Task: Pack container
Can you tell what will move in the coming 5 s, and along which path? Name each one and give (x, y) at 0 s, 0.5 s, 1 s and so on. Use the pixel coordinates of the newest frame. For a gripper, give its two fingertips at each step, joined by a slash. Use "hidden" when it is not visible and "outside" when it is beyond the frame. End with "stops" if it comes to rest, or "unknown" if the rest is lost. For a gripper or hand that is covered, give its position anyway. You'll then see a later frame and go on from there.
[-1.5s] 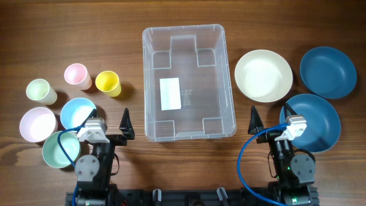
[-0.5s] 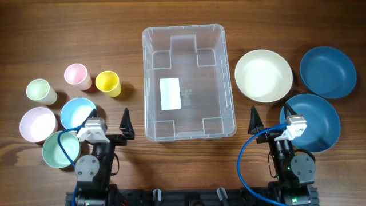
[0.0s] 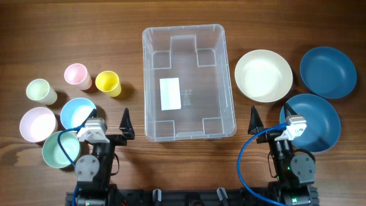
clear plastic bin: (189, 83) (189, 83) (189, 83) (189, 83) (189, 83) (189, 83) (189, 83) (189, 83) (186, 82) (180, 81) (178, 79)
large cream bowl: (264, 76) (264, 76) (264, 76) (264, 76) (264, 76) (261, 75) (261, 66) (267, 47) (253, 40) (207, 51) (175, 64)
robot's left gripper: (96, 110)/(125, 109) (97, 110)/(126, 109) (96, 102)/(123, 93) (90, 91)/(121, 81) stops
robot's right gripper: (254, 106)/(284, 104) (252, 106)/(278, 106) (252, 70)/(281, 73) (257, 62)/(284, 69) (275, 73)/(301, 87) (276, 76)/(292, 84) (283, 80)/(284, 81) (288, 74)/(288, 74) (271, 38)/(271, 39) (198, 55)/(198, 55) (202, 58)/(203, 58)

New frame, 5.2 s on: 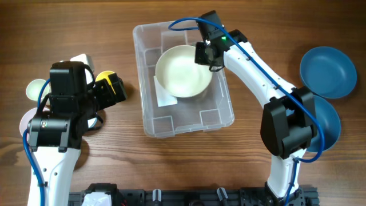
clear plastic bin: (183, 78) (192, 75) (197, 73) stops
large cream bowl: (184, 71) (196, 70) (203, 69) (202, 68) (200, 68) stops
large dark blue bowl: (328, 72) (328, 72) (328, 72) (328, 72) (328, 72) (328, 72) (328, 72) (327, 72) (326, 73) (318, 52) (212, 42)
robot's right gripper: (203, 57)/(210, 57) (223, 58)/(228, 60) (241, 31)/(245, 32) (249, 42)/(249, 42) (239, 39)/(239, 39) (272, 40)/(284, 46) (358, 76)/outside (344, 92)/(351, 105) (337, 99)/(337, 99) (333, 73)/(334, 73) (245, 44)/(245, 44)

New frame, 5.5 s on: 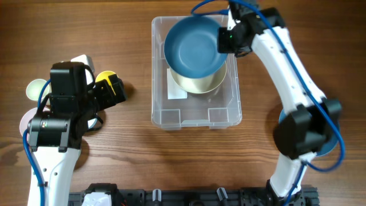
large dark blue bowl: (196, 47) (196, 64) (197, 67) (197, 67) (197, 67) (197, 67) (197, 67) (197, 67) (197, 67) (197, 67) hidden
large dark blue bowl: (309, 126) (309, 126) (309, 126) (310, 127) (311, 129) (312, 127) (314, 121) (305, 112) (255, 90) (206, 67) (197, 66)
robot's right gripper: (226, 47)/(226, 47) (219, 48)/(229, 48) (325, 57)/(340, 71) (317, 98)/(331, 117) (279, 107)/(291, 121) (289, 113)/(293, 117) (293, 115)/(293, 115) (289, 77)/(289, 77) (225, 37)/(225, 37) (176, 55)/(177, 55) (177, 63)/(186, 57)

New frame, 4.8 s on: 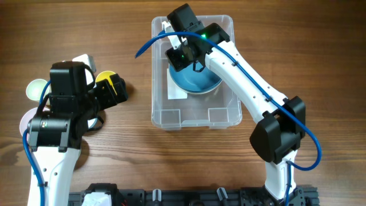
large dark blue bowl: (196, 65) (197, 66) (197, 66) (197, 65) (197, 65) (195, 60) (193, 55) stops
yellow cup: (109, 84) (109, 84) (109, 84) (109, 84) (109, 84) (109, 84) (109, 84) (109, 84) (109, 85) (109, 87) (125, 62)
robot's left gripper: (93, 93)/(123, 83) (93, 93)/(123, 83) (93, 93)/(123, 83) (93, 93)/(123, 83) (93, 92)/(123, 82) (93, 92)/(123, 82) (93, 92)/(123, 82) (91, 88)/(121, 77) (107, 84)/(132, 74) (119, 81)/(119, 81) (137, 54)/(137, 54)
robot's right gripper: (171, 62)/(182, 55) (194, 76)/(195, 76) (205, 93)/(206, 93) (208, 94)/(208, 94) (210, 94)/(210, 94) (202, 86)/(202, 86) (207, 77)/(208, 77) (274, 60)/(307, 70) (289, 72)/(323, 85) (289, 79)/(320, 90) (297, 78)/(326, 92)

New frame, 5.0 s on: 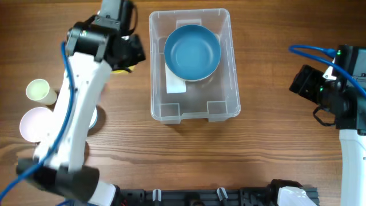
yellow cup: (121, 61) (194, 77) (206, 96) stops
pink cup: hidden (78, 77) (78, 77) (78, 77) (78, 77) (78, 77) (79, 76) (83, 73) (92, 59) hidden (208, 94)
robot's left gripper: (132, 57)/(132, 57) (206, 72)/(206, 72) (218, 95)/(218, 95) (205, 87)/(227, 87) (60, 54)/(87, 33) (69, 79)/(89, 63) (85, 68)/(96, 60) (94, 72)/(95, 71) (116, 46)/(116, 46) (215, 70)/(215, 70) (213, 89)/(223, 89)
robot's right gripper: (297, 78)/(326, 92) (294, 78)/(323, 91) (294, 78)/(322, 92) (294, 78)/(322, 92) (293, 78)/(322, 92) (293, 78)/(322, 91) (293, 78)/(322, 91) (293, 78)/(322, 91) (293, 77)/(322, 91) (309, 78)/(334, 96) (308, 78)/(334, 96)

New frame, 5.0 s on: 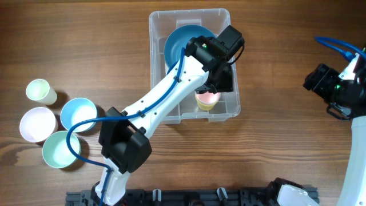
pale green cup: (41, 92) (41, 92) (41, 92) (41, 92) (42, 92) (43, 93) hidden (203, 81) (208, 92) stops
robot's left gripper: (210, 90)/(225, 89) (125, 60)/(154, 46) (29, 93)/(46, 69) (42, 95)/(54, 79) (46, 86)/(49, 82) (48, 84)/(48, 84) (118, 39)/(118, 39) (215, 79)/(215, 79) (196, 82)/(228, 85) (57, 83)/(84, 60) (85, 116)/(105, 98)

